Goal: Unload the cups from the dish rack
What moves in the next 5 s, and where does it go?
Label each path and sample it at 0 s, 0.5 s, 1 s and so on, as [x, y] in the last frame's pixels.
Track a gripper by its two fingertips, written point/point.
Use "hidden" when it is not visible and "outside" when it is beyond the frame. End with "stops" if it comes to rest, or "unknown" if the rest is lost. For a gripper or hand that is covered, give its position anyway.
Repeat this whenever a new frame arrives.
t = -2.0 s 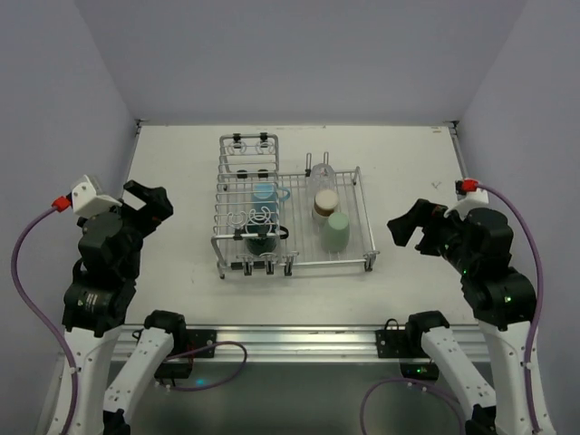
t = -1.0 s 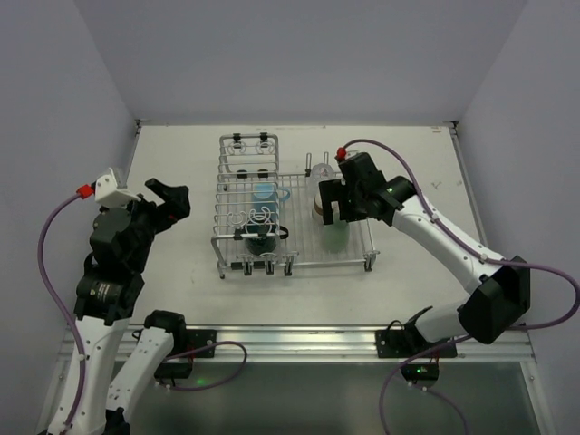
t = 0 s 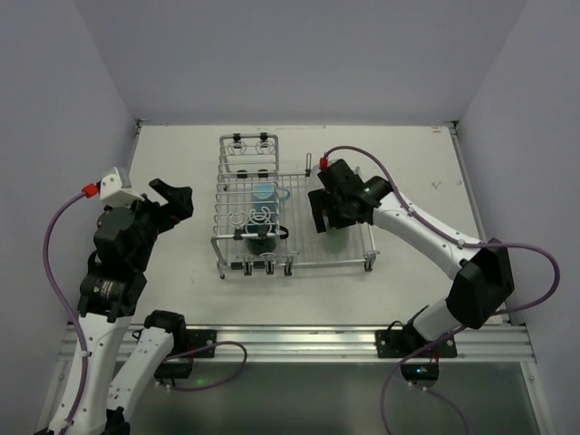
light green cup: [335, 232] [335, 232] [335, 228] [331, 208] [319, 195] [304, 204] [291, 210] [279, 210] [273, 205] [190, 161] hidden
robot's left gripper: [159, 201]/[189, 187] [159, 202]/[189, 188] [168, 192]/[199, 184] [220, 185]/[238, 192] [260, 208]/[254, 220] [269, 215]/[261, 217] [273, 211]/[264, 211] [268, 212]/[262, 212] [266, 210]/[266, 210] [192, 164]/[192, 164] [167, 197]/[168, 197]
robot's right gripper: [322, 227]/[351, 219] [325, 229]/[348, 223] [326, 225]/[350, 220] [335, 203]/[359, 199] [323, 193]/[342, 183] [310, 206]/[323, 191] [299, 212]/[309, 196] [290, 218]/[297, 201] [291, 201]/[310, 182] [297, 183]/[331, 177] [307, 201]/[340, 193]

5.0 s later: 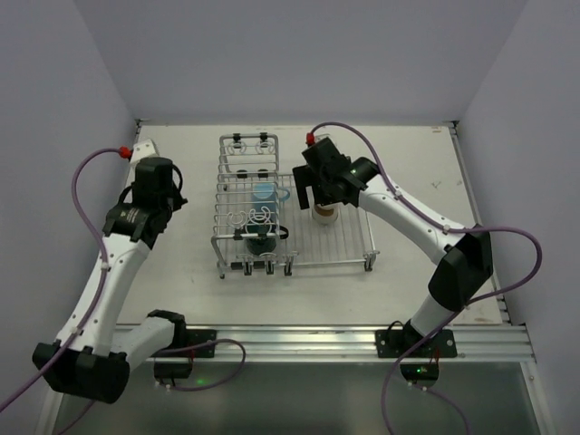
cream cup with brown band: [325, 206] [325, 206] [325, 206] [325, 206] [324, 206] [331, 200] [322, 183] [299, 180] [290, 181] [280, 180] [262, 174]
robot's left gripper: [170, 195]/[170, 195] [155, 211]/[156, 210] [157, 211]/[158, 211] [155, 211]/[165, 204] [144, 208]/[169, 190] [133, 163]/[159, 143] [233, 171]/[241, 171] [259, 187]/[251, 193] [273, 193]/[264, 196] [282, 189]/[281, 189] [264, 179]/[264, 179]
robot's right gripper: [307, 202]/[340, 193] [309, 202]/[341, 193] [310, 206]/[341, 196] [314, 203]/[344, 195] [315, 202]/[337, 197] [325, 195]/[349, 191] [326, 181]/[348, 174] [304, 181]/[319, 170] [297, 182]/[309, 169] [292, 184]/[301, 171] [286, 168]/[304, 158]

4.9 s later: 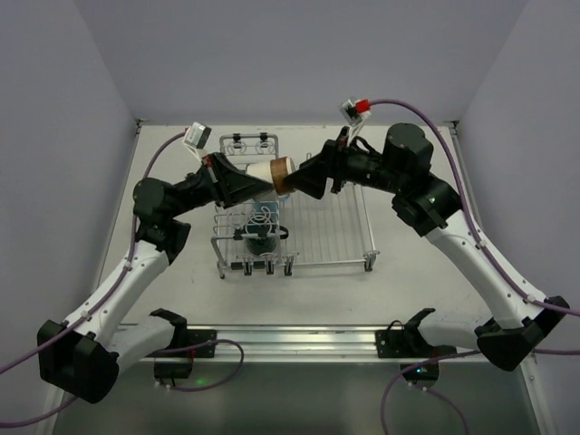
cream cup with brown band: [270, 178] [209, 151] [181, 167] [182, 188] [186, 203] [185, 211] stops
clear glass tumbler: [322, 180] [322, 180] [322, 180] [322, 180] [322, 180] [322, 180] [322, 180] [322, 180] [322, 180] [328, 172] [330, 156]
robot's left gripper: [272, 183]/[272, 184] [218, 153]/[219, 153] [189, 168]/[190, 167] [194, 191]/[196, 191] [196, 206]/[198, 206] [195, 215]/[196, 214] [192, 216]/[196, 215] [183, 213]/[203, 209] [166, 175]/[190, 167] [184, 152]/[208, 144] [248, 154]/[260, 153]
robot's right gripper: [287, 176]/[301, 164] [297, 159]/[329, 155] [315, 159]/[347, 158] [320, 161]/[352, 158] [319, 168]/[351, 164] [310, 175]/[340, 170] [309, 177]/[338, 171] [312, 178]/[335, 174] [313, 177]/[335, 173] [322, 173]/[345, 169] [330, 152]/[355, 149]

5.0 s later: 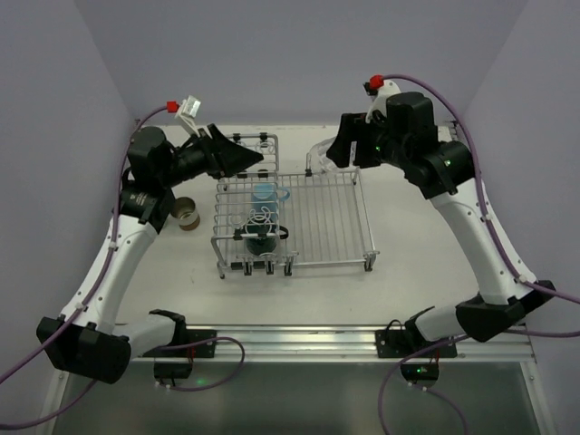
clear glass tumbler: [330, 155] [310, 154] [298, 153] [282, 155] [258, 157] [234, 161] [177, 143] hidden hidden hidden hidden
robot's left gripper: [251, 156]/[262, 155] [271, 162]/[271, 163] [273, 162]/[270, 164] [273, 164]/[270, 165] [267, 169]/[267, 169] [229, 168]/[229, 169] [187, 146]/[187, 146] [137, 207]/[137, 206] [126, 238]/[127, 237] [122, 249]/[123, 248] [134, 248]/[135, 247]
robot's right gripper: [330, 152]/[355, 149] [316, 155]/[336, 148] [304, 154]/[319, 145] [293, 158]/[303, 148] [291, 161]/[305, 149] [303, 165]/[323, 154] [309, 177]/[332, 167] [309, 180]/[333, 170] [309, 185]/[333, 176] [310, 188]/[334, 179] [314, 192]/[338, 182]

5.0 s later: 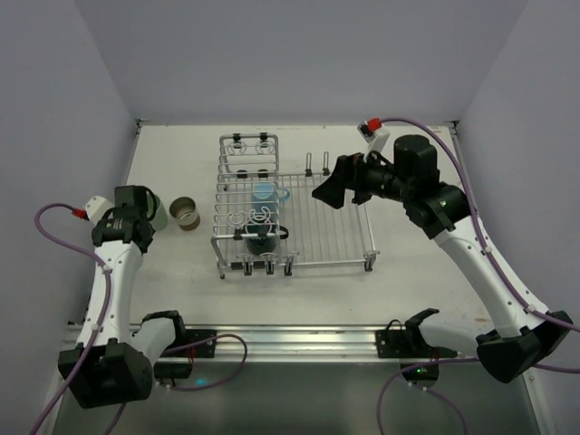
robot's left gripper: [134, 248]/[135, 247] [133, 252]/[133, 251] [137, 247]/[138, 246] [131, 254]/[145, 231] [122, 240]/[138, 212] [126, 218]/[143, 192] [132, 197]/[150, 173] [135, 193]/[153, 169] [141, 189]/[159, 166] [163, 182]/[175, 169] [207, 197]/[207, 197]
robot's right gripper: [314, 192]/[338, 182] [316, 198]/[340, 188] [314, 201]/[339, 192] [310, 204]/[334, 196] [299, 206]/[323, 201] [294, 197]/[316, 187] [287, 197]/[305, 188] [284, 191]/[301, 184] [289, 192]/[307, 186] [282, 183]/[301, 180] [289, 179]/[308, 175]

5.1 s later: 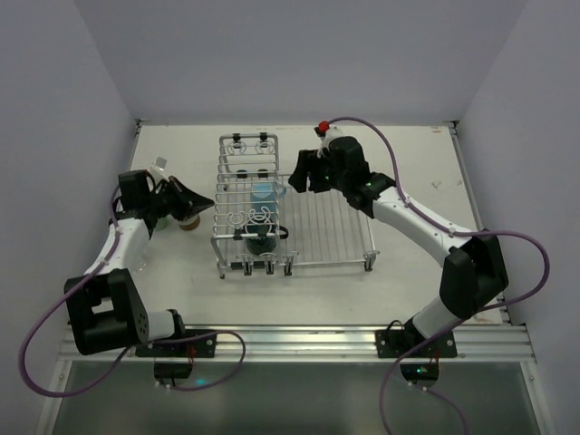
robot's left gripper: [212, 202]/[212, 202] [235, 202]/[235, 202] [245, 199]/[245, 199] [252, 197]/[252, 197] [252, 193]/[252, 193] stops
robot's right gripper: [290, 180]/[310, 177] [296, 183]/[315, 181] [295, 186]/[311, 185] [292, 174]/[299, 174] [290, 173]/[291, 173] [283, 173]/[284, 173] [282, 179]/[283, 179] [290, 198]/[291, 198] [295, 198]/[300, 196] [297, 208]/[316, 198] [306, 219]/[322, 200]

